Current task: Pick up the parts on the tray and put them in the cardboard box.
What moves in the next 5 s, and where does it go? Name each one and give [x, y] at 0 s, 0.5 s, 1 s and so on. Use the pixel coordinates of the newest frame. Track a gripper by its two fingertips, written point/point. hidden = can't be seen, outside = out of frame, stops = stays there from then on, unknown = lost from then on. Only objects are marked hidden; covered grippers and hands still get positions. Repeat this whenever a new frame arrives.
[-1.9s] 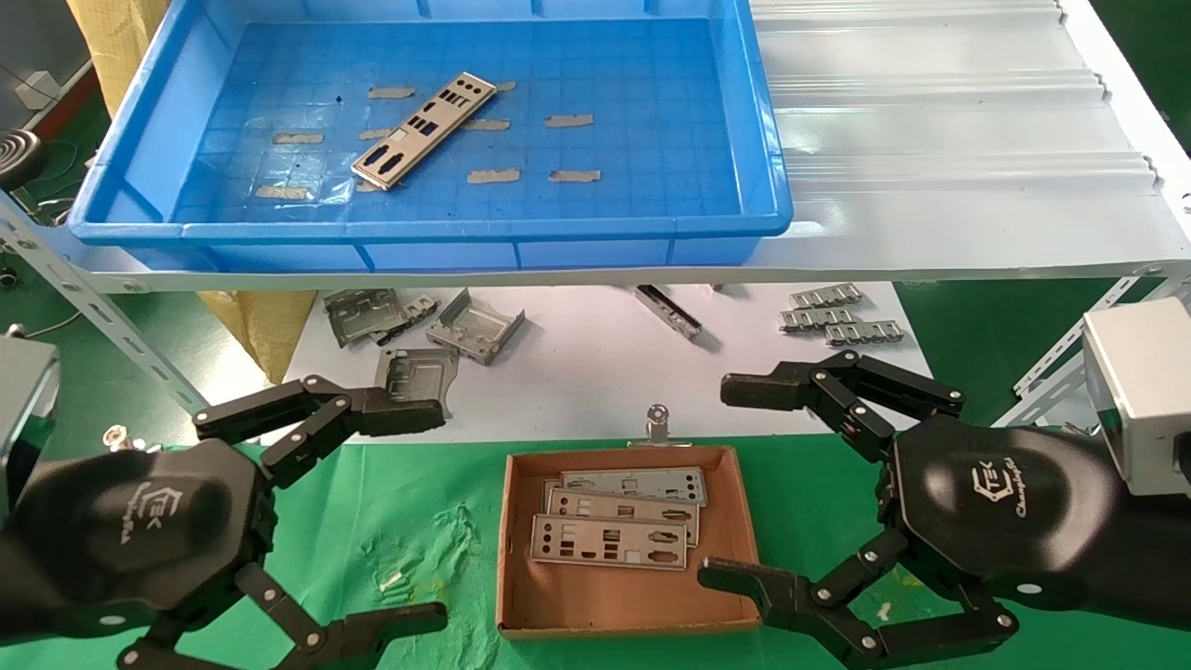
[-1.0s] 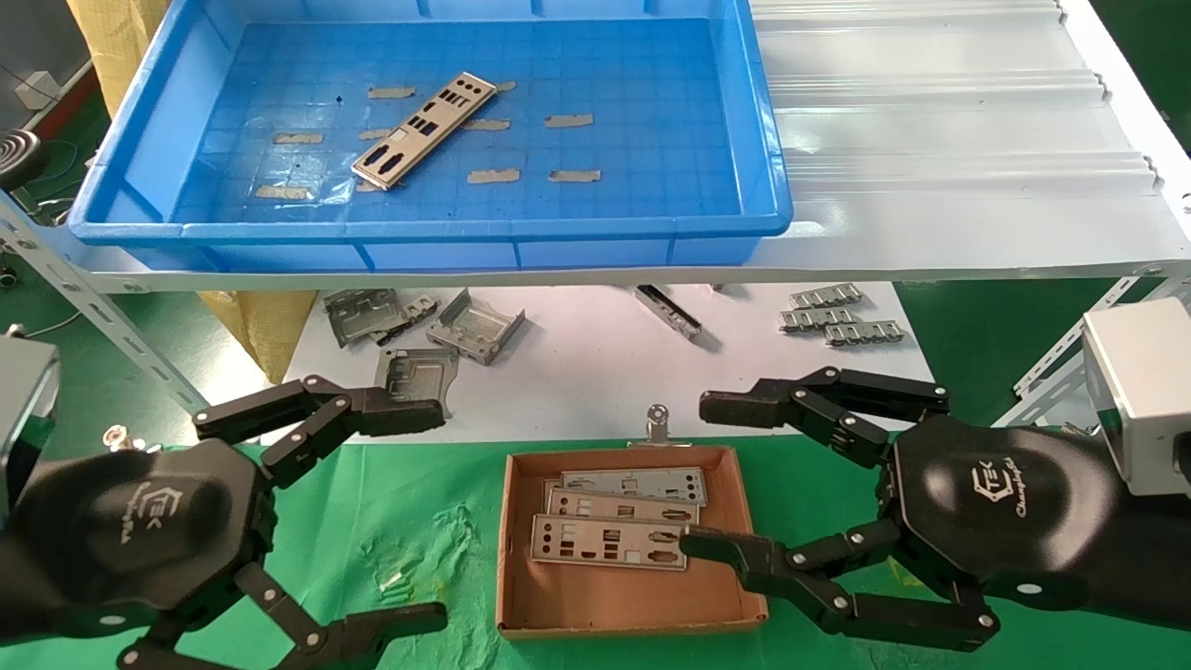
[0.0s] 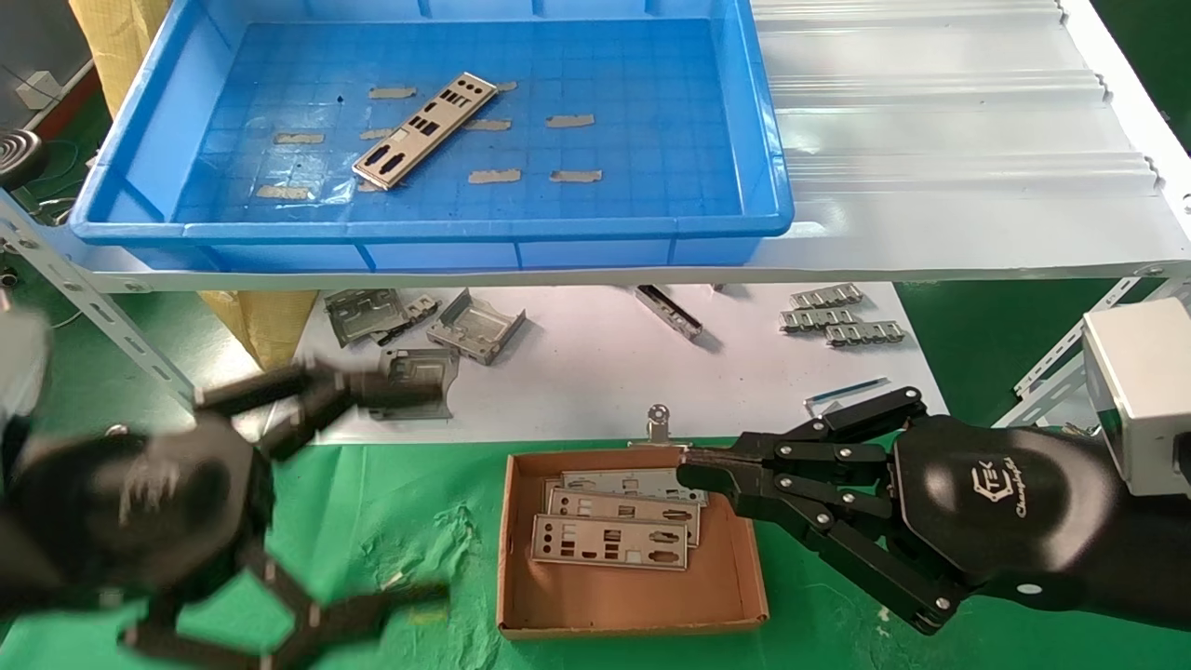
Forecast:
metal I/O shield plate: [424, 130] [424, 130] [424, 130] [424, 130] [424, 130] [423, 129] [415, 122] [408, 114] [430, 93] [443, 79] [513, 214]
robot's left gripper: [445, 489]/[432, 347] [498, 167]/[453, 91] [496, 146]/[448, 89] [481, 158]/[433, 102] [475, 152]/[424, 100] [465, 142]/[418, 100] [450, 122]/[419, 96] [447, 106]/[425, 87] [469, 78]/[448, 56] [482, 68]/[463, 42] [543, 209]/[535, 173]
robot's right gripper: [679, 478]/[681, 460] [679, 474]/[680, 464] [679, 474]/[680, 464] [679, 477]/[680, 461] [681, 505]/[687, 437] [695, 547]/[704, 407] [709, 572]/[719, 392] stops

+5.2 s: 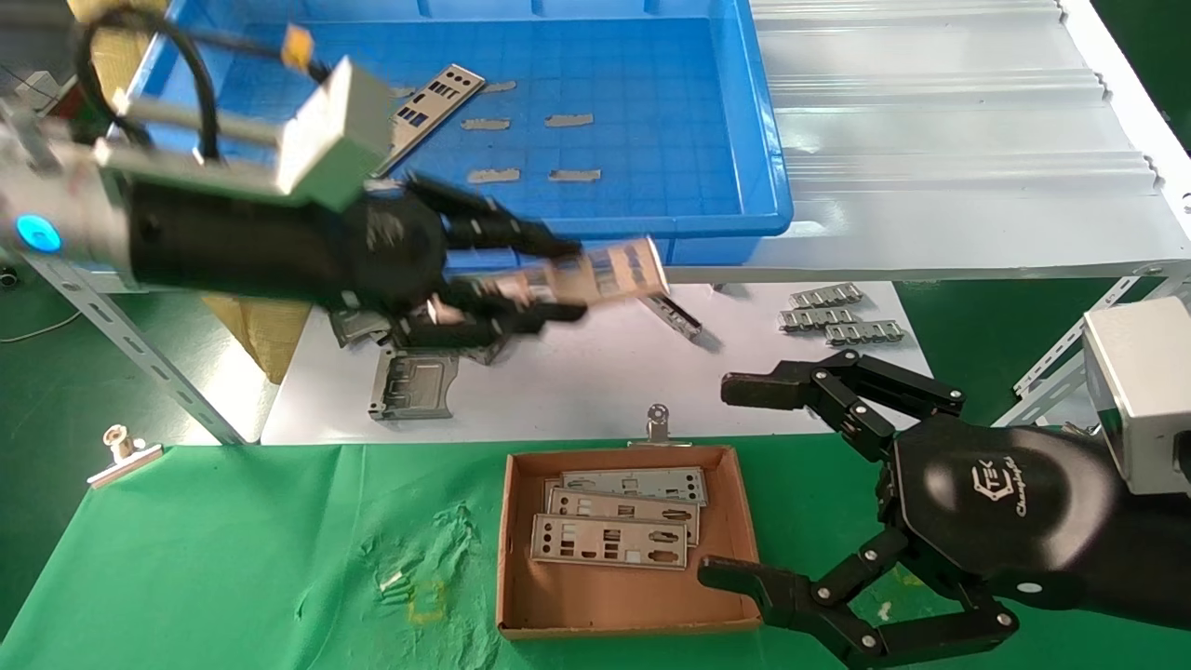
metal I/O shield plate: [547, 283] [618, 471] [618, 494] [617, 518] [616, 534] stops
robot's left gripper: [573, 307]/[569, 270] [635, 466]/[632, 433] [646, 519]/[644, 487] [648, 526]/[645, 483] [661, 529]/[649, 457] [652, 526]/[637, 438] [613, 493]/[594, 403] [554, 478]/[534, 380] [487, 506]/[473, 386] [431, 597]/[431, 435] [425, 611]/[427, 444]

